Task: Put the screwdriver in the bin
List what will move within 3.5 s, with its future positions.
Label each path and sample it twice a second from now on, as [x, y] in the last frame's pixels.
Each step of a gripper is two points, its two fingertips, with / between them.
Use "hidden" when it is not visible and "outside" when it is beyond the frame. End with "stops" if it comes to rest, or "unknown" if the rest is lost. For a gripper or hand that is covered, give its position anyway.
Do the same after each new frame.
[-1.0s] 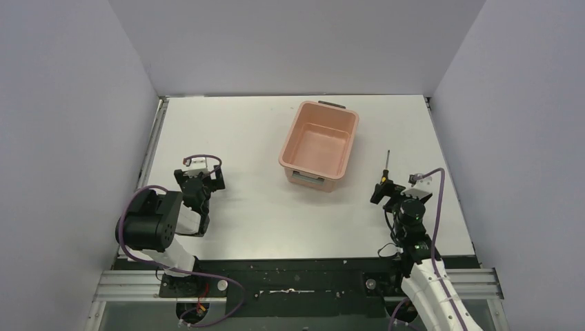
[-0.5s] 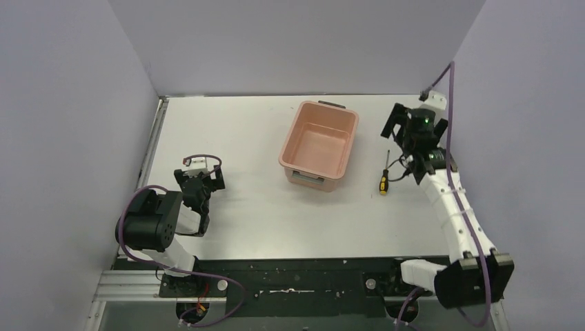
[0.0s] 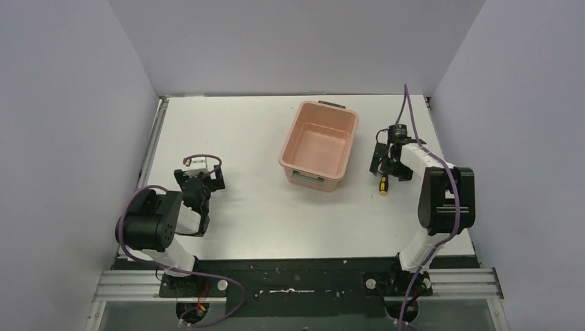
screwdriver with black and yellow handle: [385, 174] [387, 169] [376, 121] [331, 141] hidden [323, 157] stops
right gripper: [374, 171]/[404, 177] [383, 174]/[390, 175] [371, 125]/[379, 127] [326, 146]/[334, 146] [313, 165]/[327, 166] [316, 158]/[347, 160] [348, 153]/[389, 156] [360, 188]/[404, 191]

